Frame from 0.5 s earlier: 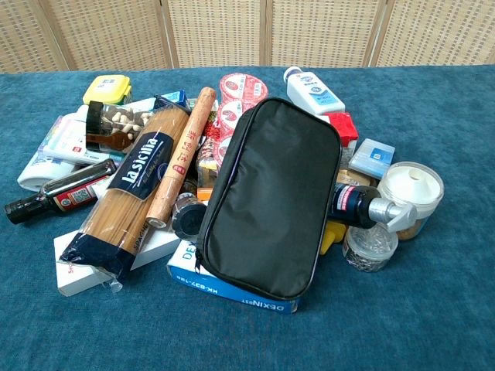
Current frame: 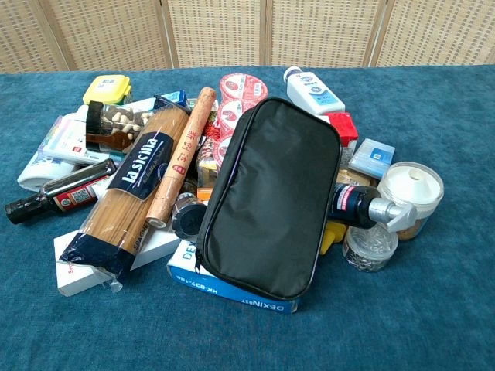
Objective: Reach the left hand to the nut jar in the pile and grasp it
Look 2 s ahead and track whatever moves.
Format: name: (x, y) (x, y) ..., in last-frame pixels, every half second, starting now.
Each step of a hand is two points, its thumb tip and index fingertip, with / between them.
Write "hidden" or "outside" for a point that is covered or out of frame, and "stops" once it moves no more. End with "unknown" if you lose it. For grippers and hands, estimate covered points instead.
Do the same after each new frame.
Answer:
left robot hand: outside (0, 73)/(19, 24) (44, 105)/(63, 52) (99, 139)/(116, 89) (117, 134)/(130, 103)

